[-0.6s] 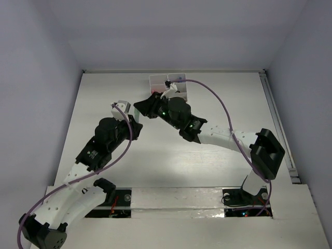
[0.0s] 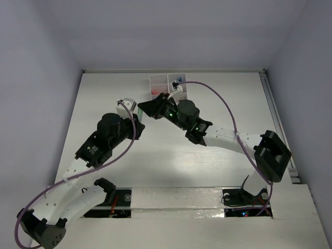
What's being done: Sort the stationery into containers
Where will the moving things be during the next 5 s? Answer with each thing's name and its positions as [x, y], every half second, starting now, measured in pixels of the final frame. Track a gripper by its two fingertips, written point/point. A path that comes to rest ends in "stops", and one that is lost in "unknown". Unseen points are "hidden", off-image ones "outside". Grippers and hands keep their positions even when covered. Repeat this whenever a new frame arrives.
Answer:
pale green highlighter: [140, 115] hidden hidden [156, 115] [166, 118] [166, 109] [167, 99] [166, 95] [163, 96] stops
robot's left gripper: [141, 123]/[143, 124] [144, 125]/[146, 126] [146, 121]/[148, 122] [153, 123]/[155, 124] [137, 117]/[151, 122] [130, 123]/[148, 128] [126, 122]/[145, 127] [124, 121]/[143, 125] [123, 120]/[142, 124] [121, 119]/[140, 122] [115, 106]/[135, 111]
robot's right gripper: [137, 107]/[140, 106] [143, 109]/[145, 109] [146, 105]/[148, 105] [154, 105]/[155, 106] [170, 101]/[173, 102] [170, 79]/[173, 79] [168, 79]/[172, 78] [163, 81]/[166, 80] [157, 83]/[167, 79] [167, 84]/[182, 78] [230, 95]/[245, 90]

